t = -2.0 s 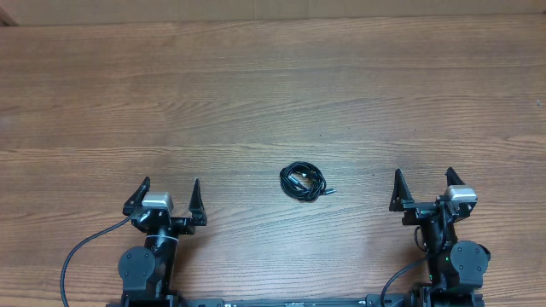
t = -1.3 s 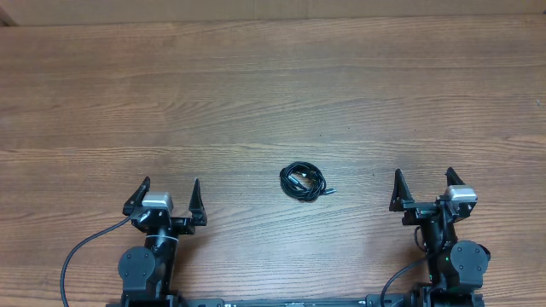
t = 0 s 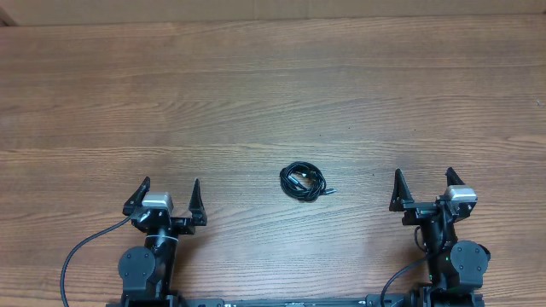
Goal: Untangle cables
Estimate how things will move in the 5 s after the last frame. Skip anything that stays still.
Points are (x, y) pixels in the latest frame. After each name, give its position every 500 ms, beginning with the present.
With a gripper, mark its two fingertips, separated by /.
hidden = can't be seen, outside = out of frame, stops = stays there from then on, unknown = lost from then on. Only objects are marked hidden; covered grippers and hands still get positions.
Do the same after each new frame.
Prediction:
coiled black cable bundle: (304, 182) (304, 182) (304, 182) (304, 182) (304, 182) (304, 182) (304, 182) (304, 182) (286, 167) (272, 155) (277, 168)
robot's left gripper: (150, 179)/(195, 181) (150, 179)/(195, 181) (147, 179)/(193, 179) (142, 175)/(191, 177) (155, 155)/(203, 164) (211, 138)/(250, 152) (268, 145)/(288, 157) (288, 164)/(293, 170) (261, 153)/(261, 154) (244, 159)/(265, 153) (246, 155)/(267, 158)

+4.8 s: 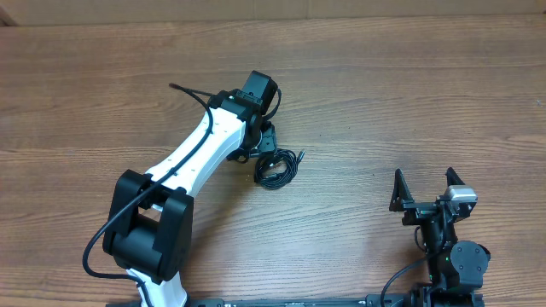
coiled black cable bundle: (277, 168) (277, 168) (277, 168) (277, 168) (277, 168) (281, 164) (272, 162) (276, 159) (277, 159) (282, 158) (291, 156)
robot's left gripper: (243, 151)/(267, 148) (247, 165)/(264, 170) (250, 160)/(268, 166) (251, 149)/(265, 157) (250, 150)/(264, 158) (259, 158)/(263, 160) (253, 161)/(253, 161) (259, 168)/(260, 168) (261, 171)/(261, 171) (272, 173)/(272, 172) (289, 173)/(289, 172)
robot's right gripper: (400, 171)/(446, 169) (400, 171)/(446, 169) (400, 171)/(446, 169) (400, 171)/(446, 169) (400, 171)/(446, 169) (400, 171)/(446, 169) (400, 171)/(446, 169) (399, 171)/(445, 169) (389, 173)/(410, 174) (369, 183)/(390, 189) (352, 170)/(364, 171)

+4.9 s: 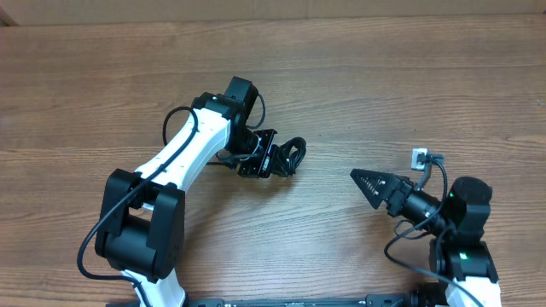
coiled black cable bundle: (291, 156) (292, 157) (294, 159) (294, 159) (290, 154) (277, 147) (281, 160) (286, 167) (288, 169) (292, 169) (282, 155)
robot's left gripper: (288, 173)/(288, 172) (291, 174)/(291, 174) (291, 177)/(291, 177) (291, 177)/(291, 177) (285, 168)/(285, 168) (265, 150)/(265, 150) (271, 174)/(272, 174) (280, 178)/(281, 178) (281, 179)/(281, 179) (286, 182)/(286, 182) (279, 161)/(279, 161)
robot's right gripper: (353, 172)/(367, 173) (310, 181)/(321, 175) (293, 178)/(303, 172) (296, 172)/(296, 172) (296, 175)/(296, 175) (288, 205)/(298, 204) (288, 181)/(302, 175) (288, 179)/(300, 173) (279, 187)/(290, 181) (283, 179)/(287, 177) (287, 185)/(287, 185)

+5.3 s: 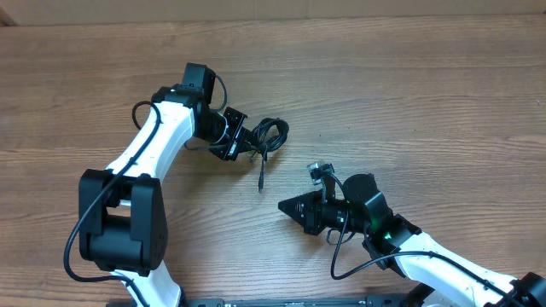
coiled black cable bundle: (269, 140) (274, 157) (279, 162) (284, 168) (285, 167) (285, 166) (284, 166) (288, 167) (289, 170) (287, 171) (281, 168)
robot's left gripper: (260, 145)/(261, 145) (265, 163)/(265, 163) (272, 174)/(272, 173) (277, 177)/(277, 177) (278, 177)/(278, 177) (272, 171)/(272, 171) (277, 175)/(277, 175) (276, 177)/(277, 176) (277, 177)/(277, 177) (272, 151)/(272, 151) (261, 158)/(262, 157)
robot's right gripper: (281, 206)/(281, 206) (292, 182)/(305, 178) (279, 192)/(291, 186) (286, 183)/(294, 181) (293, 180)/(301, 179) (287, 182)/(301, 180) (289, 183)/(303, 182) (289, 181)/(301, 179) (283, 184)/(289, 181) (285, 203)/(285, 203) (277, 201)/(298, 194)

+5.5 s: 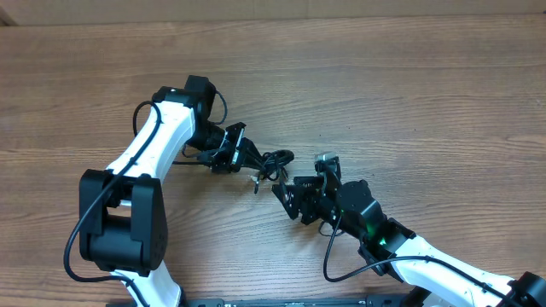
coiled black cable bundle: (275, 165) (283, 152) (288, 137) (289, 125) (296, 123) (298, 128) (301, 136) (304, 144) (313, 152) (317, 158) (289, 134)
robot's left gripper: (266, 166)/(266, 166) (279, 174)/(279, 174) (277, 133)/(277, 133) (279, 124)/(279, 123) (281, 121)/(281, 121) (283, 127)/(283, 127) (285, 135)/(285, 135) (285, 139)/(285, 139) (305, 147)/(305, 147) (326, 157)/(326, 157) (280, 114)/(280, 114)
robot's right gripper: (275, 187)/(293, 180) (280, 184)/(285, 182) (282, 205)/(282, 205) (269, 209)/(293, 202) (318, 168)/(333, 171) (325, 151)/(339, 152) (318, 150)/(329, 147) (326, 147)/(326, 147) (321, 159)/(321, 159) (318, 164)/(328, 163) (315, 160)/(337, 155)

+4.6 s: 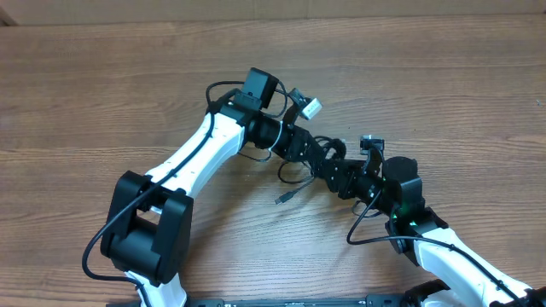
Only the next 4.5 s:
coiled black cable bundle: (317, 159) (282, 128) (299, 141) (317, 154) (326, 159) (324, 147) (327, 141) (339, 144) (349, 155) (356, 166)
robot's left gripper: (324, 151)/(324, 151) (278, 114)/(278, 114) (308, 133)/(309, 133) (316, 139)/(316, 139) (329, 149)/(329, 149) (302, 122)/(302, 122) (322, 135)/(322, 136) (347, 156)/(347, 156) (293, 146)/(324, 142) (314, 176)/(351, 162)
robot's right gripper: (318, 161)/(331, 160) (311, 163)/(332, 159) (303, 162)/(315, 171) (315, 158)/(324, 169) (319, 165)/(319, 165) (322, 168)/(322, 168) (330, 159)/(330, 159) (333, 153)/(333, 153) (344, 171)/(344, 171) (349, 178)/(349, 178)

